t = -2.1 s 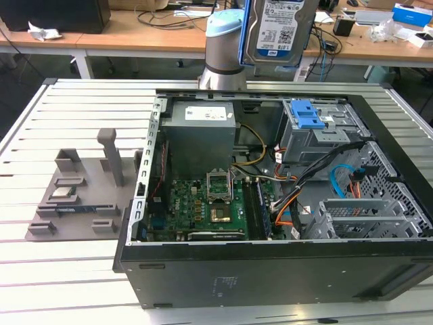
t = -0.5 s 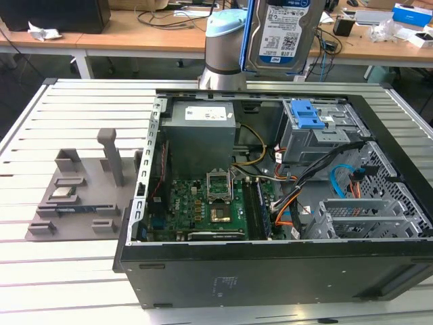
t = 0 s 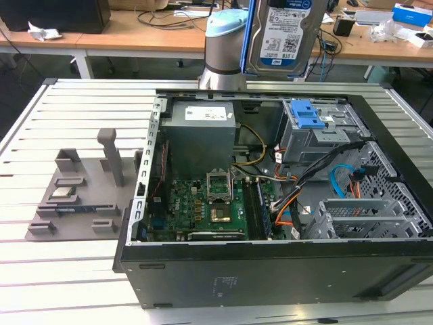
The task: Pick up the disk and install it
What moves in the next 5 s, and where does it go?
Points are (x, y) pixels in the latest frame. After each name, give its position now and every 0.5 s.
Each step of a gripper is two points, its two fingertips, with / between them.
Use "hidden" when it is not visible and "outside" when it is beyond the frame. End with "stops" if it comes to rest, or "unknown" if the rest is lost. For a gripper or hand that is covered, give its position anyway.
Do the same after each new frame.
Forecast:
hard disk in blue caddy: (286, 27) (287, 29) (288, 30) (290, 32) (291, 34) (293, 36) (294, 38) (295, 40) (297, 42) (299, 45) (301, 48)
gripper: (274, 2)/(278, 8) (275, 3)/(279, 10) (276, 5)/(280, 12) (277, 6)/(281, 14) (278, 8)/(283, 16) (280, 10)/(284, 18) (281, 12)/(285, 20) (282, 14)/(286, 22) (283, 16)/(288, 24) (285, 19)/(290, 27) (287, 22)/(292, 31)

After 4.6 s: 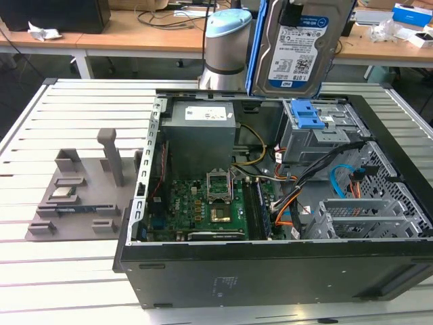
hard disk in blue caddy: (300, 45) (302, 48) (304, 51) (306, 53) (309, 57) (312, 60) (316, 64) (319, 68) (323, 72) (328, 78) (333, 85)
gripper: (285, 19)/(290, 28) (287, 22)/(292, 31) (289, 24)/(294, 34) (290, 26)/(295, 36) (292, 29)/(297, 39) (295, 35)/(301, 45) (298, 39)/(304, 50) (301, 44)/(307, 55) (303, 47)/(310, 59) (305, 51)/(313, 63) (308, 55)/(315, 68)

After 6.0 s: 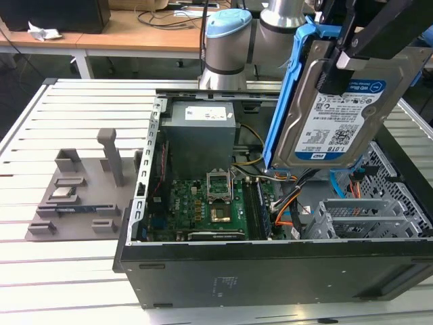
hard disk in blue caddy: (344, 100) (347, 105) (351, 110) (354, 116) (358, 120) (361, 123) (365, 126) (368, 128) (371, 131) (374, 132) (377, 133)
gripper: (321, 76)/(330, 92) (324, 82)/(334, 99) (328, 88)/(338, 105) (330, 92)/(340, 110) (333, 98)/(344, 117) (339, 107)/(350, 128) (341, 114)/(354, 135) (340, 114)/(352, 135) (348, 109)/(360, 128) (353, 107)/(365, 127) (356, 109)/(368, 128)

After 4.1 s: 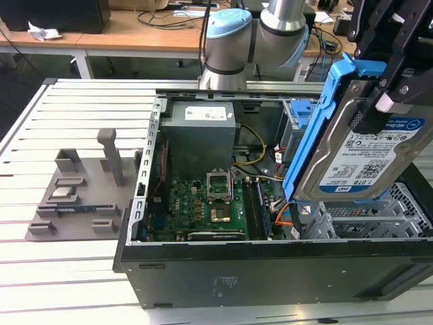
hard disk in blue caddy: (372, 131) (375, 132) (377, 133) (380, 135) (380, 138) (380, 141) (381, 144) (381, 144) (382, 142) (383, 140) (384, 139)
gripper: (350, 108)/(362, 128) (353, 108)/(365, 127) (356, 109)/(368, 128) (358, 110)/(370, 129) (360, 113)/(372, 132) (361, 116)/(374, 135) (361, 120)/(373, 139) (361, 125)/(373, 144) (361, 126)/(373, 145) (364, 123)/(375, 141) (367, 120)/(378, 137)

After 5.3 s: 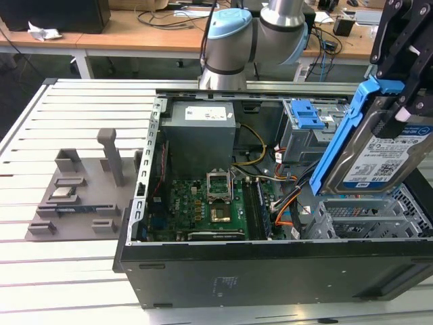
hard disk in blue caddy: (385, 137) (387, 136) (389, 137) (390, 139) (392, 143) (393, 146) (394, 149) (395, 152) (396, 155) (396, 155) (394, 159)
gripper: (370, 117)/(381, 133) (374, 115)/(386, 131) (376, 117)/(388, 133) (378, 119)/(389, 135) (381, 124)/(392, 140) (384, 130)/(395, 146) (386, 134)/(398, 150) (386, 134)/(398, 150) stops

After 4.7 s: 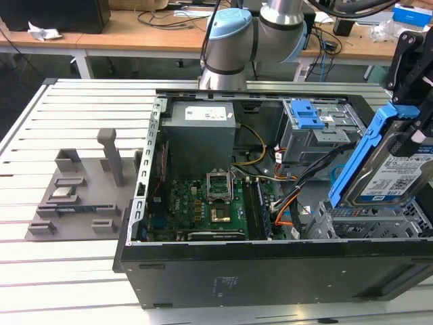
hard disk in blue caddy: (396, 156) (393, 161) (390, 167) (387, 173) (385, 177) (382, 183) (379, 188) (377, 191) (368, 205) (356, 222) (352, 229)
gripper: (386, 135)/(397, 151) (384, 141)/(395, 156) (379, 148)/(390, 163) (376, 152)/(387, 167) (373, 157)/(383, 173) (369, 163)/(379, 178) (366, 168)/(375, 183) (363, 172)/(372, 188) (363, 172)/(372, 188) (363, 172)/(372, 188) (367, 180)/(367, 180)

